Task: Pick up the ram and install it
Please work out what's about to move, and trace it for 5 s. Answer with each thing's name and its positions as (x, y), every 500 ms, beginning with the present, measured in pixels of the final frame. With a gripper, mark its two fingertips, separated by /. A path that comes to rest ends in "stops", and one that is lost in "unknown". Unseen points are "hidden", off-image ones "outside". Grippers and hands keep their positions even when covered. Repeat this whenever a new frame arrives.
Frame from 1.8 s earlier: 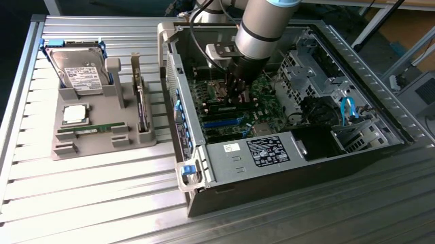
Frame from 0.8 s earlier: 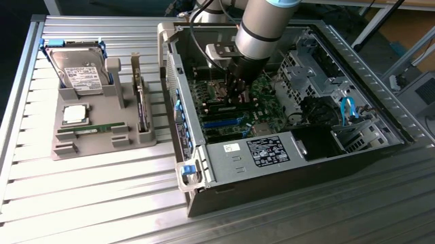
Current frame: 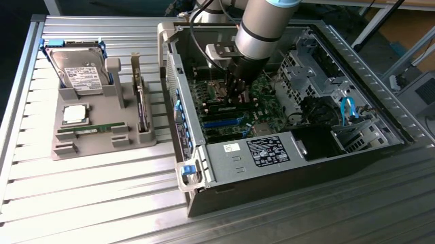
gripper: (218, 110)/(218, 110) (218, 110)/(218, 110) (218, 110)/(218, 110) (218, 110)/(218, 110) (218, 110)/(218, 110) (218, 110)/(218, 111) (218, 110)/(218, 111) (218, 109)/(218, 110) (219, 107)/(219, 107) (220, 104)/(220, 104) (221, 102)/(221, 102)

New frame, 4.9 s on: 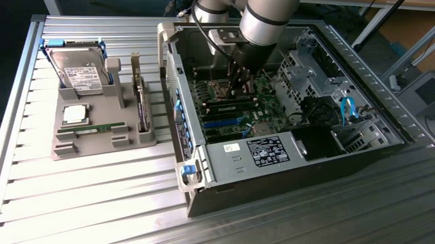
gripper: (220, 102)/(220, 102) (221, 100)/(221, 100) (222, 97)/(222, 97) (223, 95)/(223, 95) (223, 92)/(223, 92) (224, 89)/(224, 89) (225, 85)/(225, 85) (227, 81)/(227, 81) (228, 76)/(228, 76) (229, 74)/(229, 74) (231, 74)/(231, 74)

